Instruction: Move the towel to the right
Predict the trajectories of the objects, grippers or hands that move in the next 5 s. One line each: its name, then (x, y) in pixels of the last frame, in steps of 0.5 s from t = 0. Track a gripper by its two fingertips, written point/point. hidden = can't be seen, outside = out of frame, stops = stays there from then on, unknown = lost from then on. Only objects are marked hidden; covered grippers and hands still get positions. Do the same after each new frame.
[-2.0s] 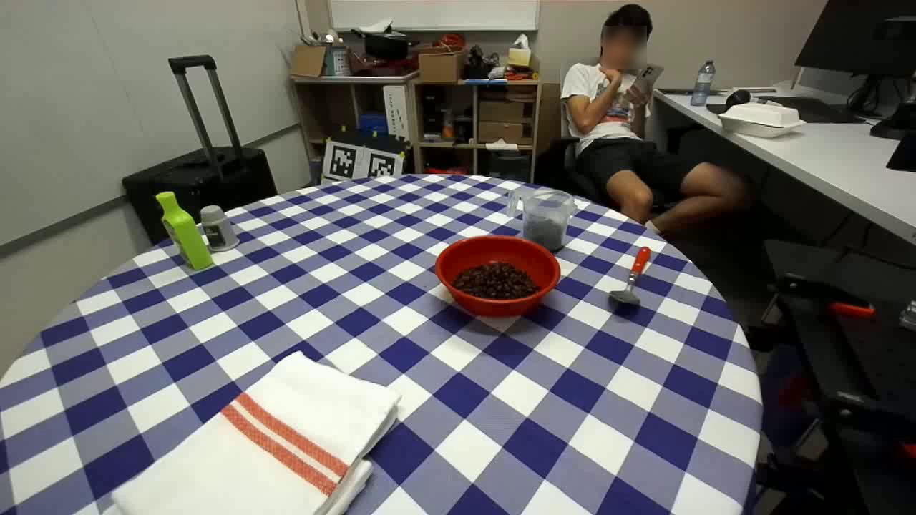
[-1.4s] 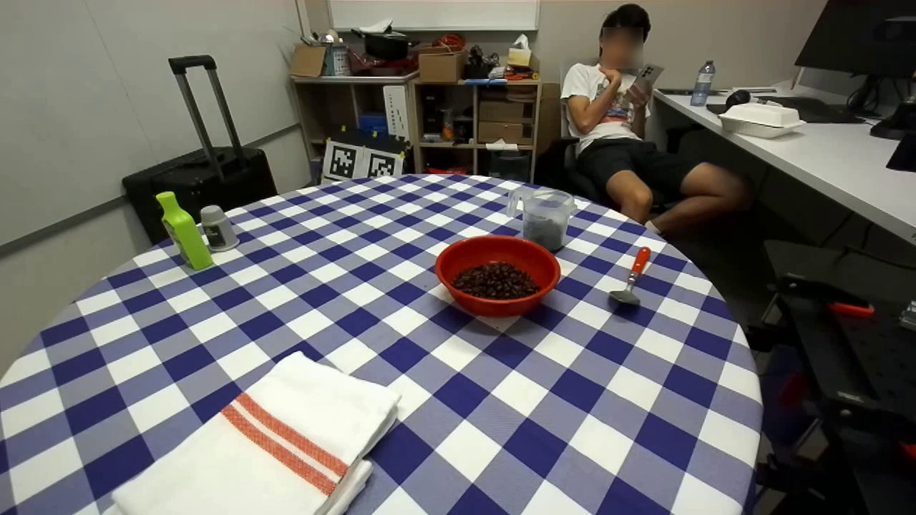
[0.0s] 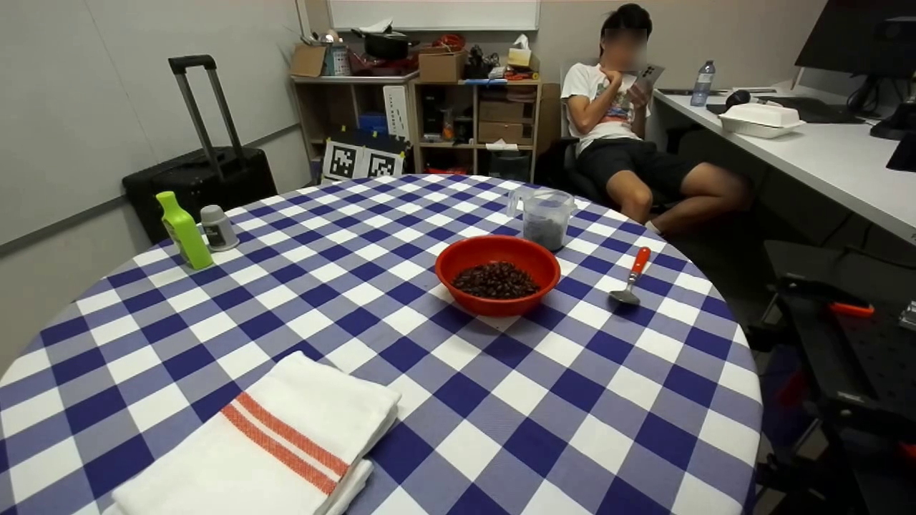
gripper: outside outside outside (360, 53)/(256, 85) (377, 162)/(299, 211) (369, 231)/(300, 286) (354, 272)/(283, 327) (346, 285)/(276, 340) (355, 304)/(289, 360) (365, 325)/(305, 382) (369, 352)/(338, 385)

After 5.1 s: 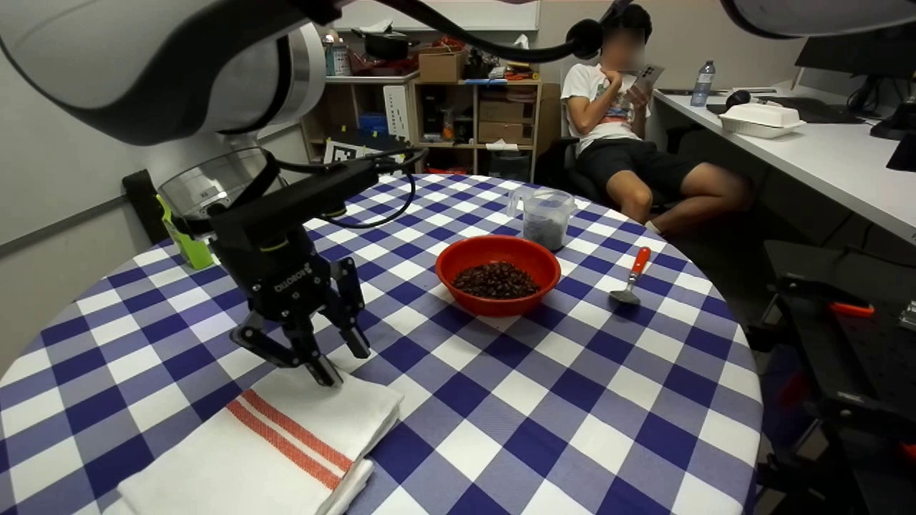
white towel with red stripes: (273, 445) (275, 443) (275, 443) (275, 443) (275, 443) (277, 442) (272, 443) (259, 423) (228, 368) (221, 265) (197, 239)
gripper: (368, 355)/(341, 383) (359, 369)/(358, 370) (359, 362)/(340, 381) (374, 344)/(321, 396) (382, 351)/(330, 405) (370, 378)/(352, 398) (353, 384)/(349, 387) (320, 337)/(316, 342) (218, 218)/(213, 224) (122, 12)/(116, 18) outside

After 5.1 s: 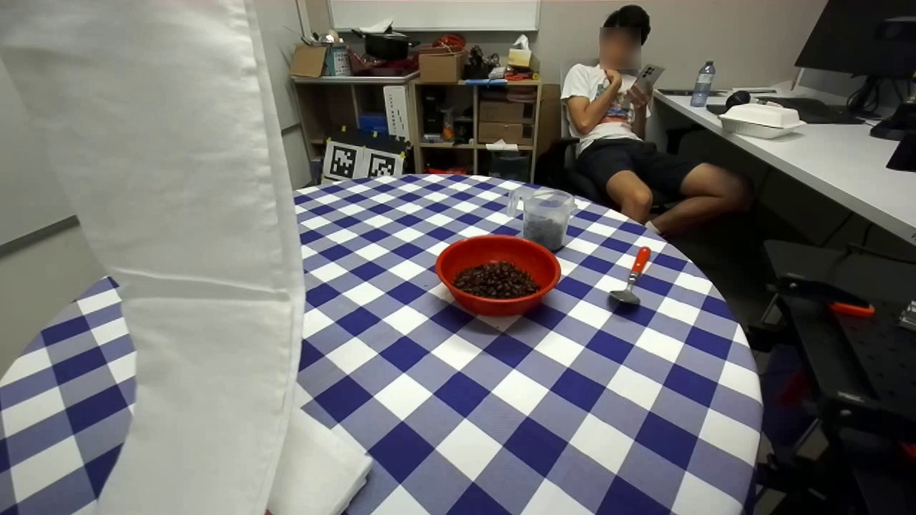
white towel with red stripes: (193, 236) (237, 190) (280, 144) (286, 114) (282, 112) (283, 120) (269, 129) (258, 137) (312, 136) (322, 148) (332, 161)

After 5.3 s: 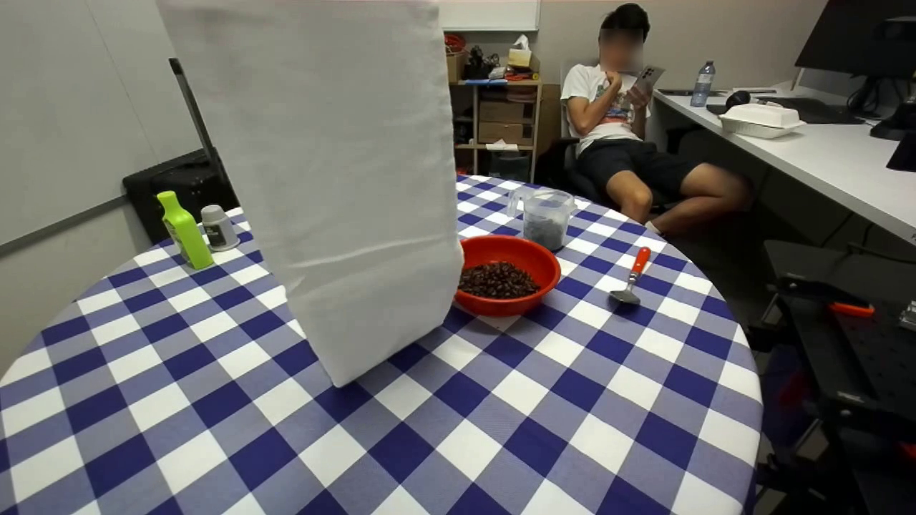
white towel with red stripes: (339, 169) (317, 177) (310, 193) (322, 208) (361, 243) (400, 277) (390, 311) (387, 338) (396, 357) (404, 378) (405, 382)
gripper: outside outside outside outside outside/(355, 7) (364, 71)/(364, 78) (329, 123)/(328, 129) (353, 168)/(352, 174) (379, 190)/(379, 196) (359, 191)/(358, 194) (333, 183)/(325, 219)

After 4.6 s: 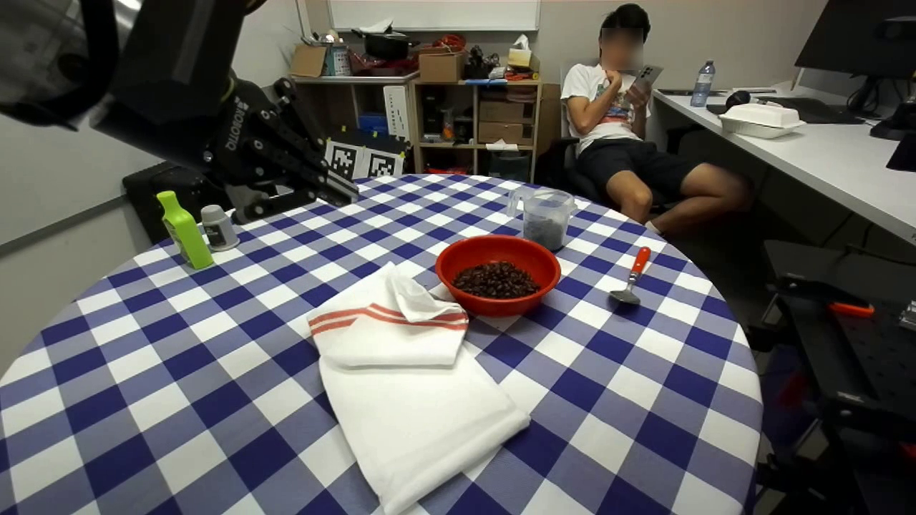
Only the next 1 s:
gripper: (354, 192)/(354, 194) (322, 179)/(306, 226) outside/(23, 27)

